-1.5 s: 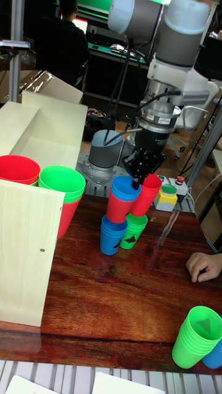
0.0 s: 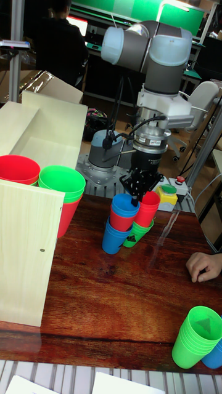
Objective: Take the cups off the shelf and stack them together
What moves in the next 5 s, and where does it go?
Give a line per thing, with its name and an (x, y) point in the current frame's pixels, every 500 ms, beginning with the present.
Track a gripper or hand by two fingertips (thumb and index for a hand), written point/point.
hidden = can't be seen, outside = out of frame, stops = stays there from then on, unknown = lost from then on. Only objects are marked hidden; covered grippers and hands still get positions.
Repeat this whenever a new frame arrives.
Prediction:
stack of two blue cups in a red cup: (124, 215) (120, 217) (116, 220) (114, 222) (113, 225) (112, 227) stops
stack of red cups: (146, 210) (142, 213) (138, 215) (136, 218) (135, 219) (135, 221) stops
stack of blue cups: (116, 235) (113, 237) (110, 238) stops
stack of green cups with black logo: (137, 231) (134, 232) (131, 233) stops
black two-finger gripper: (134, 205)/(139, 201) (129, 208)/(135, 204) (125, 211)/(131, 206) (123, 205)/(130, 201) (121, 196)/(130, 193) (119, 188)/(130, 186) (110, 160)/(122, 159) (105, 148)/(116, 148) (103, 145)/(109, 145) (100, 142)/(103, 143) (88, 141)/(95, 142)

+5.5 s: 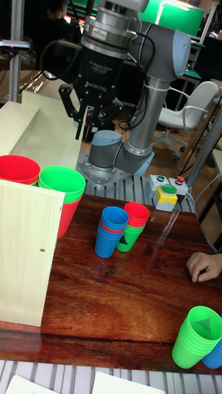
black two-finger gripper: (77, 140)/(87, 142) (73, 137)/(85, 141) (69, 135)/(83, 140) (63, 132)/(79, 138) (50, 131)/(67, 136) (45, 136)/(62, 142) (40, 142)/(58, 148) (40, 143)/(59, 148) (42, 142)/(61, 147) (43, 142)/(63, 147) (44, 142)/(62, 147)

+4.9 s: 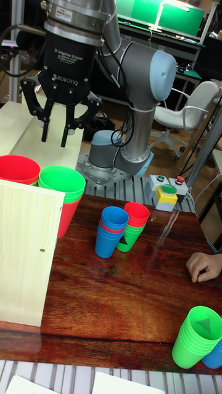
black two-finger gripper: (43, 142)/(63, 147) (49, 143)/(57, 146) (48, 148)/(52, 149) (43, 153)/(47, 154) (39, 155)/(43, 156) (44, 154)/(48, 155) (50, 153)/(54, 154) (52, 155)/(56, 156) (55, 156)/(58, 158) (54, 153)/(58, 154) (51, 149)/(56, 151)

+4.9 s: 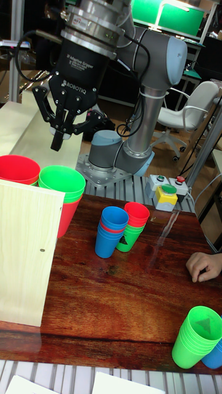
black two-finger gripper: (52, 149)/(57, 151) (48, 148)/(52, 150) (43, 148)/(53, 152) (38, 149)/(56, 156) (34, 152)/(57, 160) (31, 157)/(54, 166) (28, 163)/(52, 171) (28, 168)/(50, 175) (29, 173)/(49, 179) (29, 178)/(47, 183) (35, 179)/(44, 182)

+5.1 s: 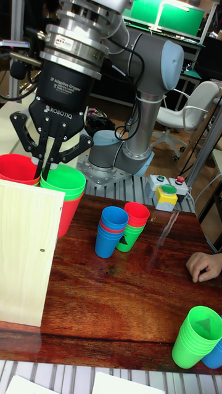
stack of red, green and blue cups: (17, 189) (19, 183) (22, 177) (32, 172) (45, 167) (38, 163) (34, 160) (40, 161) (55, 159) (84, 154) (99, 162)
stack of two green cups in a red cup: (61, 200) (63, 194) (66, 188) (75, 183) (87, 177) (80, 174) (75, 172) (80, 171) (94, 168) (122, 162) (134, 167)
black two-finger gripper: (36, 180)/(44, 182) (39, 174)/(47, 176) (42, 168)/(50, 170) (51, 162)/(58, 164) (63, 156)/(70, 158) (57, 153)/(64, 155) (53, 150)/(60, 153) (59, 152)/(66, 153) (73, 150)/(80, 152) (99, 145)/(106, 147) (114, 153)/(120, 154)
human hand: (200, 280)/(195, 282) (201, 264)/(200, 276) (203, 248)/(204, 269) (202, 239)/(205, 266) (199, 237)/(203, 264) (200, 237)/(203, 264) (202, 241)/(204, 266) (207, 255)/(207, 272) (210, 264)/(210, 276) (209, 265)/(212, 278) (203, 260)/(200, 267)

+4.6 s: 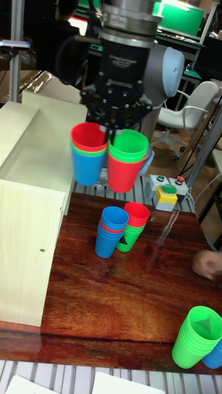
stack of red, green and blue cups: (89, 153) (101, 164) (112, 175) (124, 185) (122, 188) (120, 192) (120, 197) (121, 203) (119, 208) (118, 211) (117, 215)
stack of two green cups in a red cup: (127, 160) (136, 168) (145, 176) (155, 184) (151, 187) (147, 190) (146, 194) (147, 201) (145, 205) (142, 207) (139, 209)
black two-finger gripper: (105, 144)/(112, 145) (116, 155)/(122, 156) (127, 167)/(133, 166) (138, 178)/(143, 176) (136, 181)/(142, 179) (134, 184)/(140, 182) (134, 188)/(139, 186) (134, 195)/(140, 192) (132, 200)/(138, 197) (131, 199)/(136, 197) (129, 198)/(133, 197)
human hand: (209, 265)/(212, 278) (202, 258)/(197, 264) (194, 251)/(182, 250) (186, 244)/(167, 236) (191, 251)/(179, 244) (197, 259)/(194, 253) (199, 262)/(200, 257) stops

